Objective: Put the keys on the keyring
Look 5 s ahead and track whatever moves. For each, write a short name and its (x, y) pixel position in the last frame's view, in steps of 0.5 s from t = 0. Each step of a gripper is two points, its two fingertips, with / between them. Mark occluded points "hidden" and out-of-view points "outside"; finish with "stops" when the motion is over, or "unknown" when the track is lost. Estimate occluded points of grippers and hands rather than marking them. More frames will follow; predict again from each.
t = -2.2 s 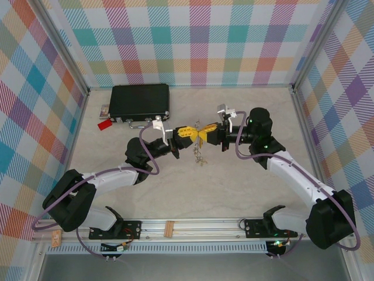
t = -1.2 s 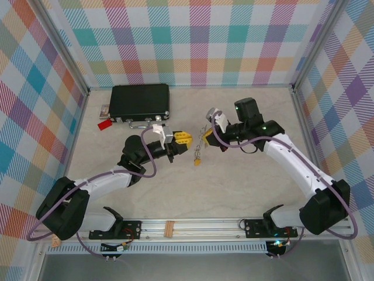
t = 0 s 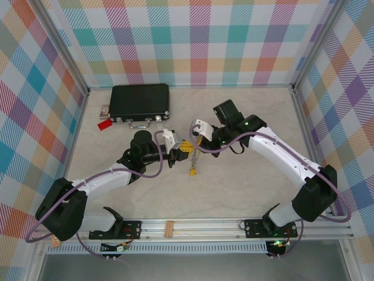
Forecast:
large metal keyring: (195, 151) (194, 150) (194, 150) (194, 149) (193, 149) (193, 149) (193, 150) (192, 150) (193, 147) (193, 143) (194, 138)
key with yellow tag: (198, 143) (198, 143) (197, 143) (197, 142) (196, 143) (196, 144) (196, 144) (196, 144) (197, 142) (199, 138) (201, 133)
second key with yellow tag: (193, 172) (192, 171) (191, 170) (192, 168) (192, 169) (193, 170) (193, 171) (193, 171) (194, 169) (196, 164) (197, 160)
robot's left gripper: (192, 146)/(193, 149) (194, 149)/(194, 149) (193, 148)/(193, 148) (192, 143)/(193, 146) (188, 141)/(191, 145) (190, 144)/(192, 148) (191, 145)/(192, 149) (192, 147)/(192, 147) (193, 144)/(193, 144) (193, 136)/(193, 136) (193, 134)/(193, 134)
robot's right gripper: (197, 148)/(197, 148) (196, 149)/(196, 149) (196, 148)/(196, 148) (196, 145)/(196, 145) (196, 147)/(196, 147) (195, 146)/(195, 146) (194, 147)/(194, 147) (194, 148)/(194, 148) (200, 144)/(203, 138) (203, 133)/(206, 129) (200, 132)/(202, 129)

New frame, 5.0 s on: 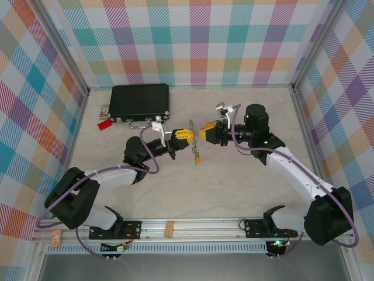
large metal keyring: (194, 138) (194, 138) (193, 138) (194, 138) (196, 139) (195, 139) (195, 139) (196, 141) (198, 144) (197, 150) (195, 152)
key with yellow tag: (201, 133) (200, 133) (199, 133) (198, 136) (198, 141) (198, 142) (198, 141) (199, 141) (201, 139) (200, 143) (199, 146)
second key with yellow tag: (198, 159) (197, 160) (196, 160) (198, 161) (198, 163) (198, 162) (198, 162) (198, 164) (200, 168) (201, 171) (202, 172)
robot's left gripper: (193, 134)/(193, 134) (193, 134)/(193, 134) (193, 133)/(193, 133) (195, 135)/(195, 136) (195, 135)/(195, 135) (195, 135)/(195, 135) (195, 134)/(195, 134) (195, 134)/(195, 134) (193, 135)/(194, 138) (193, 145)/(194, 148) (194, 148)/(194, 150)
robot's right gripper: (200, 132)/(201, 130) (200, 133)/(200, 132) (200, 133)/(200, 133) (199, 135)/(199, 135) (201, 134)/(203, 131) (202, 135)/(203, 131) (198, 136)/(198, 133) (197, 134)/(197, 134) (200, 136)/(200, 136) (199, 143)/(199, 143) (197, 148)/(197, 148)

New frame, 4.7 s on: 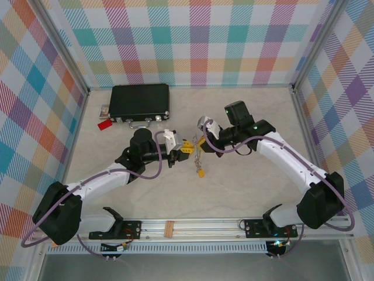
large metal keyring: (196, 152) (194, 152) (195, 149) (195, 149) (195, 151) (194, 151) (193, 147) (192, 141) (191, 137) stops
key with yellow tag: (200, 145) (199, 147) (198, 144) (198, 144) (197, 146) (196, 146) (196, 144) (196, 142) (195, 138) stops
second key with yellow tag: (201, 173) (202, 172) (201, 169) (200, 169) (197, 172) (195, 172) (197, 168) (200, 161) (200, 159) (196, 159) (194, 159)
robot's left gripper: (193, 146)/(194, 149) (194, 148)/(194, 151) (192, 144)/(193, 146) (191, 142)/(192, 146) (192, 146)/(193, 149) (193, 147)/(193, 147) (192, 146)/(192, 146) (193, 138)/(193, 138) (192, 132)/(192, 132) stops
robot's right gripper: (198, 147)/(198, 147) (197, 148)/(197, 148) (197, 146)/(197, 146) (196, 146)/(196, 146) (195, 147)/(195, 147) (195, 148)/(195, 147) (195, 147)/(197, 142) (203, 139)/(207, 133) (201, 129)/(202, 125) (199, 132)/(199, 129) (198, 132)/(198, 131)

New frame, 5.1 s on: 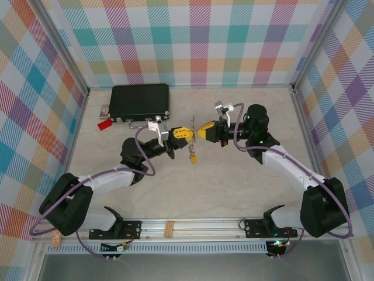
large metal keyring: (193, 135) (193, 137) (194, 137) (194, 137) (195, 137) (195, 140) (195, 142) (196, 145) (192, 149) stops
key with yellow tag: (195, 137) (198, 138) (197, 139) (197, 139) (197, 138) (198, 139) (199, 140) (200, 140) (197, 144) (197, 142) (196, 147)
second key with yellow tag: (193, 159) (199, 159) (199, 161) (198, 160) (197, 160) (197, 161) (198, 161) (198, 162) (201, 168) (199, 169) (197, 168)
robot's left gripper: (192, 132)/(192, 132) (194, 133)/(194, 133) (194, 133)/(194, 133) (194, 132)/(194, 132) (194, 132)/(194, 132) (194, 132)/(194, 132) (189, 129)/(190, 134) (190, 141)/(191, 144) stops
robot's right gripper: (198, 132)/(198, 132) (196, 135)/(196, 135) (200, 135)/(201, 132) (201, 131)/(202, 127) (196, 133)/(197, 130) (196, 132)/(196, 132) (199, 134)/(199, 134) (197, 141)/(197, 141) (195, 146)/(195, 146) stops

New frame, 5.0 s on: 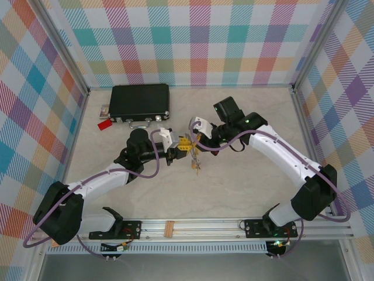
large metal keyring: (192, 150) (192, 150) (192, 151) (192, 146) (192, 139) stops
key with yellow tag: (196, 147) (196, 145) (195, 147) (196, 145) (197, 140) (198, 136) (198, 135) (198, 134) (198, 134) (197, 138) (196, 138)
second key with yellow tag: (197, 168) (197, 169) (197, 170) (198, 165) (200, 157) (202, 154) (203, 153) (202, 153) (202, 154) (198, 159) (194, 159)
robot's left gripper: (190, 143)/(191, 146) (191, 145)/(192, 147) (192, 146)/(192, 146) (193, 145)/(193, 145) (192, 134)/(192, 134) (191, 131)/(191, 131) stops
robot's right gripper: (194, 146)/(194, 146) (194, 147)/(194, 147) (194, 148)/(194, 147) (198, 148)/(200, 143) (206, 136)/(209, 131) (203, 128)/(204, 125) (200, 131)/(201, 128) (200, 130)/(200, 130) (199, 132)/(199, 131) (199, 135)/(199, 134) (202, 139)/(204, 134)

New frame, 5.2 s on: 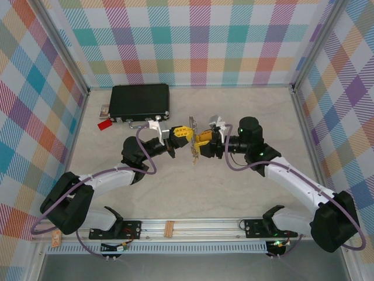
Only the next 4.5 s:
key with yellow tag: (197, 138) (198, 138) (198, 138) (198, 138) (198, 137) (199, 137) (200, 135) (202, 132) (203, 131) (205, 130)
second key with yellow tag: (195, 159) (202, 156) (199, 157) (196, 159) (197, 158) (198, 159) (198, 160) (198, 161) (199, 161) (206, 155)
robot's left gripper: (193, 131)/(193, 131) (193, 130)/(193, 130) (193, 130)/(193, 130) (193, 130)/(193, 130) (193, 131)/(193, 131) (193, 131)/(193, 131) (193, 131)/(194, 131) (194, 133)/(194, 133) (195, 133)/(195, 133) (191, 124)/(197, 138)
robot's right gripper: (195, 144)/(198, 138) (198, 141)/(201, 135) (200, 142)/(203, 136) (196, 143)/(199, 138) (196, 139)/(198, 135) (196, 136)/(197, 136) (199, 135)/(199, 135) (201, 133)/(201, 133) (202, 132)/(202, 132) (205, 131)/(205, 131)

